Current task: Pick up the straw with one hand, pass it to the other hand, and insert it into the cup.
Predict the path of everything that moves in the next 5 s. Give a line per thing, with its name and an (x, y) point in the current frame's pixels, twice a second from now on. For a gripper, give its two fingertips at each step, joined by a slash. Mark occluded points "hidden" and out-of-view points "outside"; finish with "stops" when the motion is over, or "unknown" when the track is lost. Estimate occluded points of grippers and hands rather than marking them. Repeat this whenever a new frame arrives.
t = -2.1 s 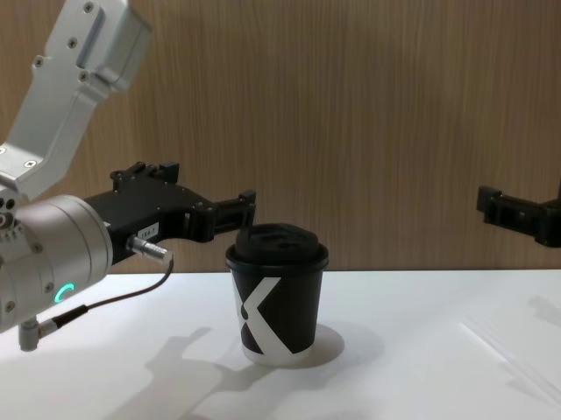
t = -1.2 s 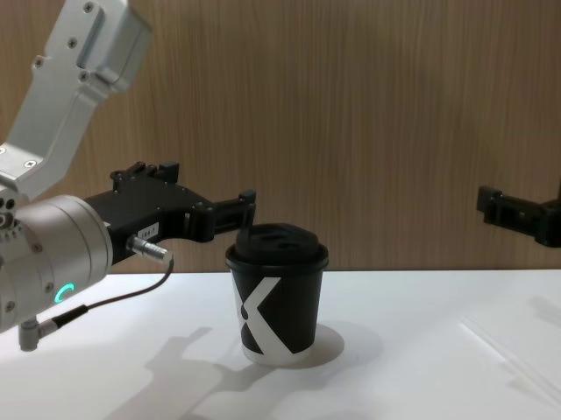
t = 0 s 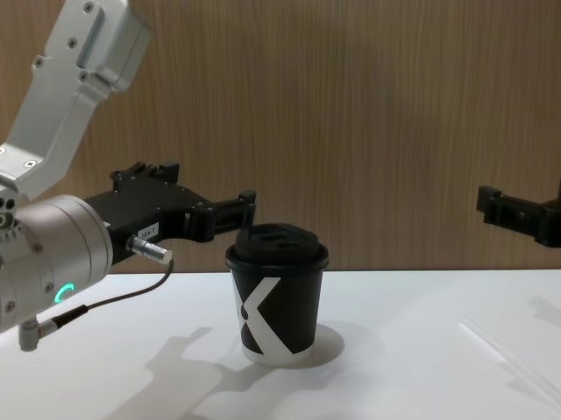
right gripper: (485, 201)/(559, 188) (485, 201)/(559, 188) (485, 201)/(559, 188) (490, 206)/(559, 194) (501, 233)/(559, 223) (509, 288)/(559, 277) (498, 331)/(559, 317) (491, 342)/(559, 328) (494, 345)/(559, 331) (499, 353)/(559, 339) (504, 362)/(559, 347)

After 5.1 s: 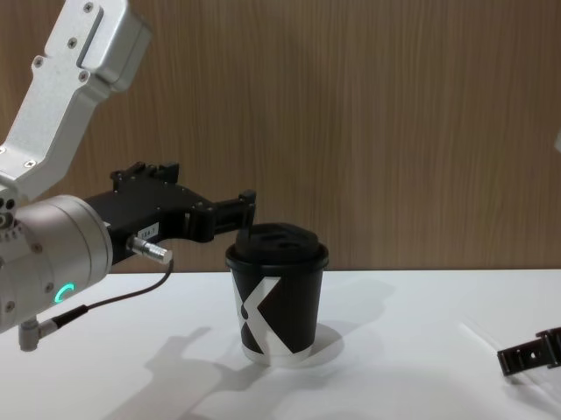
white straw: (517, 367) (517, 367) (518, 367) (520, 367) (526, 365) (530, 364) (523, 293) (515, 224) (503, 170) (491, 115) (482, 68)
left gripper: (249, 208)/(171, 177) (249, 208)/(171, 177) (249, 208)/(171, 177) (249, 208)/(171, 177) (249, 208)/(171, 177) (249, 208)/(171, 177) (249, 208)/(171, 177) (250, 205)/(173, 174) (258, 190)/(181, 159) (266, 174)/(189, 145) (277, 154)/(201, 126)
right gripper: (505, 363)/(559, 348) (502, 371)/(559, 354) (503, 372)/(559, 356) (514, 370)/(559, 360) (537, 369)/(554, 364) (546, 372)/(552, 367) (533, 298)/(539, 293) (519, 227)/(524, 221) (502, 166)/(508, 160) (486, 105)/(492, 100) (472, 52)/(478, 46)

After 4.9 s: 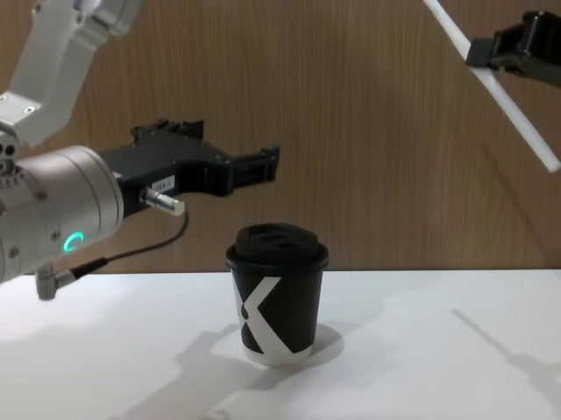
white straw: (481, 71) (483, 58) (481, 61) (482, 77) (488, 89) (494, 100) (498, 111) (479, 117) (459, 122) (451, 134) (448, 149)
left gripper: (272, 162)/(195, 133) (299, 123)/(224, 103) (322, 96)/(250, 89) (339, 90)/(271, 92) (363, 88)/(295, 96) (386, 86)/(320, 101) (408, 84)/(344, 103) (419, 83)/(353, 103) (422, 86)/(357, 106) (426, 92)/(362, 112) (430, 98)/(367, 119)
right gripper: (472, 57)/(479, 51) (468, 37)/(474, 31) (464, 36)/(469, 30) (465, 51)/(470, 45) (471, 58)/(476, 53) (477, 65)/(481, 60) (479, 74)/(484, 69) (464, 89)/(469, 85) (451, 108)/(456, 104) (445, 125)/(451, 121) (442, 140)/(448, 136)

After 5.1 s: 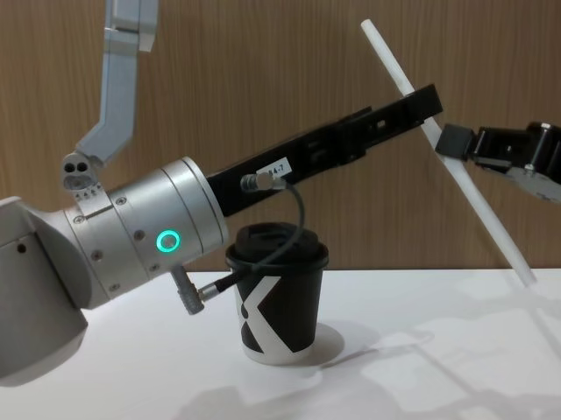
white straw: (448, 152) (440, 161) (432, 169) (430, 166) (428, 164) (427, 173) (427, 183) (426, 181) (424, 177) (420, 176) (409, 173)
left gripper: (431, 100)/(368, 120) (427, 105)/(365, 125) (423, 109)/(362, 130) (420, 113)/(362, 133) (417, 117)/(362, 136) (422, 99)/(356, 124) (426, 81)/(349, 112) (417, 78)/(352, 104) (400, 83)/(362, 99) (386, 88)/(367, 97) (378, 88)/(363, 96)
right gripper: (442, 143)/(447, 139) (433, 149)/(438, 146) (424, 156)/(430, 152) (423, 155)/(428, 151) (422, 154)/(427, 150) (422, 164)/(427, 160) (422, 174)/(427, 170) (423, 177)/(429, 174) (424, 178)/(430, 174) (423, 177)/(428, 173) (415, 171)/(433, 174)

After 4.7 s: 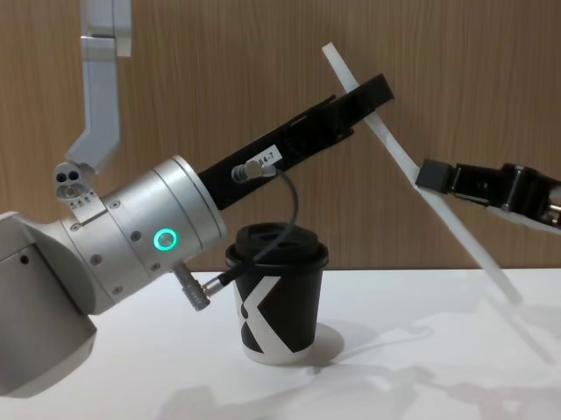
white straw: (417, 177) (404, 171) (393, 147) (383, 120) (373, 99) (364, 79) (337, 60) (271, 52) (232, 50) (241, 64) (250, 78)
left gripper: (382, 89)/(367, 96) (376, 87)/(360, 95) (372, 61)/(354, 69) (369, 34)/(350, 40) (367, 17)/(348, 20) (365, 0)/(345, 0) outside outside outside outside outside
right gripper: (422, 176)/(428, 172) (409, 168)/(437, 175) (403, 163)/(439, 179) stops

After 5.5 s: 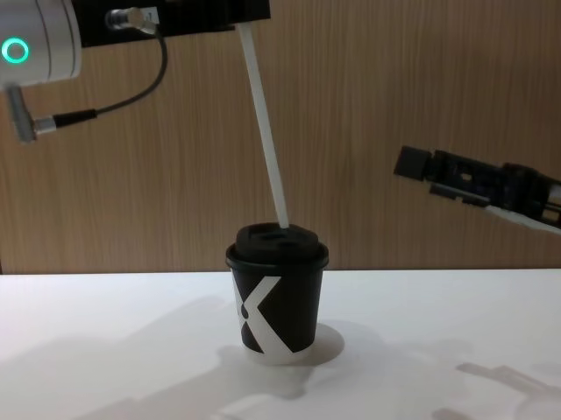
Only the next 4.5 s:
white straw: (259, 93) (259, 100) (259, 108) (259, 114) (260, 119) (262, 127) (264, 139) (265, 159) (274, 213) (277, 216)
left gripper: (263, 6)/(245, 8) (263, 14)/(245, 15) (262, 22)/(245, 23) (263, 29)/(245, 30) (264, 36)/(245, 37) (265, 44)/(247, 45) (265, 57)/(247, 58) (265, 80)/(247, 81) (279, 98)/(238, 99) (293, 98)/(235, 102)

